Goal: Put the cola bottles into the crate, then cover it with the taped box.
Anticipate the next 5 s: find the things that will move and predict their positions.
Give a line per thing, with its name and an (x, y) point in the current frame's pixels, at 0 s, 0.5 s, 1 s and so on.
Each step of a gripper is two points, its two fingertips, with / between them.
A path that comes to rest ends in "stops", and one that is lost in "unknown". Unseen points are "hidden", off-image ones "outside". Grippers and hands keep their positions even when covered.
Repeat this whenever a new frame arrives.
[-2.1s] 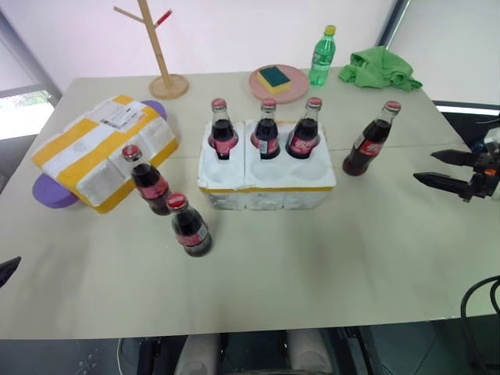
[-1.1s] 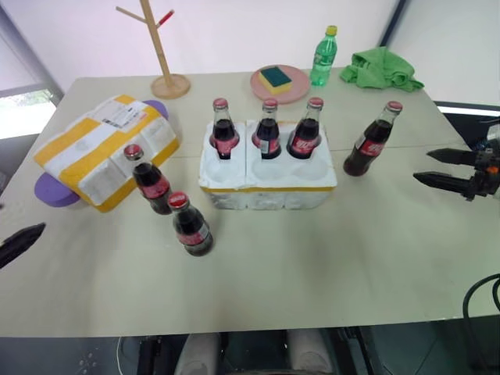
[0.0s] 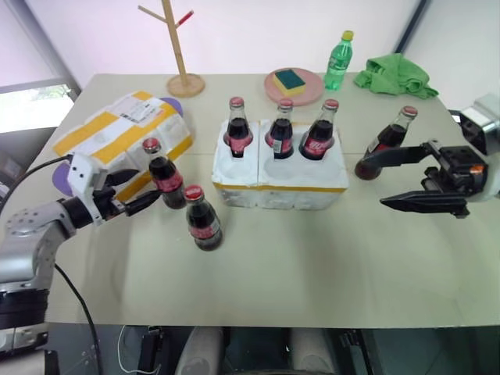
glass cola bottle: (165, 176) (161, 173) (157, 170) (159, 141) (205, 122) (235, 117) (236, 142) (236, 157) stops
left gripper: (161, 192)/(139, 171) (174, 187)/(152, 167) (181, 180)/(158, 163) (193, 151)/(170, 137) (236, 135)/(221, 118) (265, 134)/(255, 114) (261, 163)/(251, 138) (244, 188)/(235, 157) (206, 223)/(198, 187) (193, 241)/(183, 203) (219, 241)/(208, 205)
right gripper: (380, 201)/(360, 161) (375, 197)/(359, 158) (371, 196)/(358, 159) (369, 199)/(358, 162) (369, 205)/(361, 168) (369, 208)/(363, 172) (368, 210)/(362, 171) (366, 208)/(358, 167) (362, 203)/(353, 166) (361, 201)/(351, 165) (366, 200)/(358, 165)

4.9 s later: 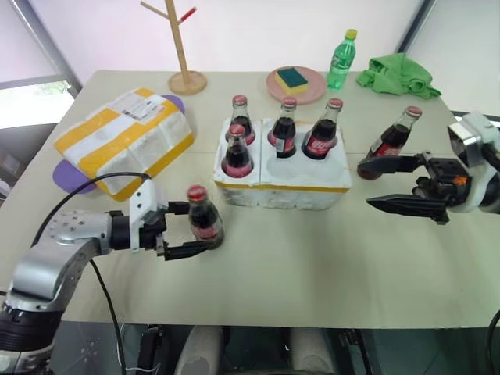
glass cola bottle: (205, 220) (205, 220) (219, 183) (233, 147) (256, 114) (293, 127) (293, 133) (285, 152) (284, 156) stops
left gripper: (216, 244)/(205, 207) (231, 229)/(220, 196) (249, 197)/(239, 167) (266, 165)/(259, 137) (293, 136)/(287, 110) (322, 145)/(309, 123) (322, 150)/(308, 127) (323, 155)/(303, 127) (323, 147)/(304, 120) (254, 102)/(238, 73) (227, 157)/(222, 120)
right gripper: (366, 200)/(357, 165) (367, 202)/(359, 166) (364, 202)/(357, 166) (360, 203)/(355, 167) (357, 204)/(352, 168) (355, 204)/(352, 170) (353, 202)/(351, 168) (352, 201)/(352, 166) (353, 200)/(352, 166) (358, 178)/(366, 148) (385, 173)/(403, 153)

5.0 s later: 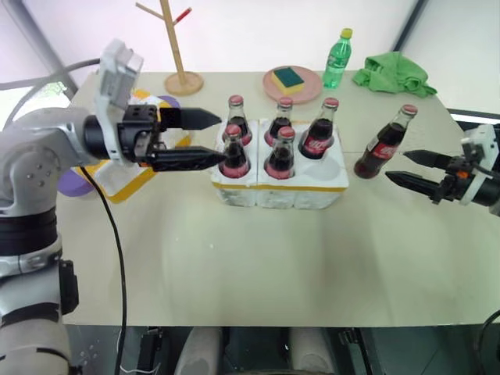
glass cola bottle: (384, 145) (382, 144) (378, 143) (376, 142) (366, 130) (356, 118) (338, 125) (331, 141) (323, 156) (318, 157) (317, 156)
left gripper: (227, 157)/(222, 120) (230, 158)/(223, 122) (233, 157)/(223, 120) (235, 155)/(223, 118) (236, 158)/(225, 121) (237, 161)/(226, 124) (237, 163)/(226, 126) (236, 162)/(224, 125) (234, 161)/(222, 124) (210, 163)/(197, 130) (135, 155)/(99, 134)
right gripper: (385, 173)/(403, 153) (383, 164)/(403, 146) (370, 153)/(390, 138) (359, 145)/(380, 132) (349, 138)/(369, 123) (340, 131)/(358, 113) (323, 141)/(340, 119) (311, 154)/(327, 129) (299, 168)/(314, 138) (314, 166)/(325, 135) (363, 145)/(367, 109)

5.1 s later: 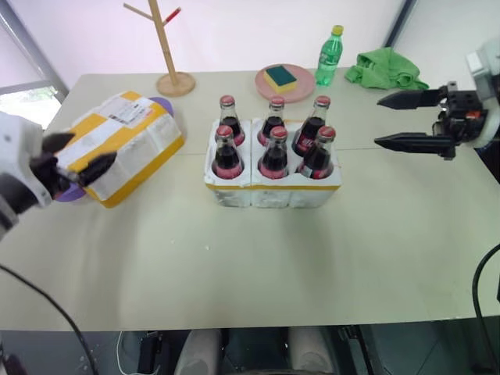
glass cola bottle: (317, 156) (327, 157) (327, 156) (327, 156) (329, 157) (331, 157) (331, 157) hidden hidden hidden (324, 155)
white foam box with yellow tape: (114, 148) (122, 144) (117, 143) (120, 140) (112, 111) (101, 76) (143, 50) (236, 93) (290, 120) (288, 124) (285, 122)
left gripper: (117, 152)/(76, 134) (69, 215)/(27, 187) (89, 197)/(62, 173) (87, 183)/(69, 165) (70, 153)/(51, 135) (47, 119)/(27, 99) (75, 81)/(58, 60) (160, 97)/(152, 78) (212, 114)/(207, 95) (211, 139)/(201, 109) (206, 148)/(180, 114)
right gripper: (374, 141)/(377, 103) (370, 148)/(364, 105) (362, 150)/(356, 108) (360, 148)/(355, 106) (361, 150)/(358, 110) (364, 149)/(362, 111) (373, 150)/(375, 116) (384, 149)/(390, 120) (389, 149)/(396, 122) (384, 150)/(391, 124) (380, 154)/(388, 129)

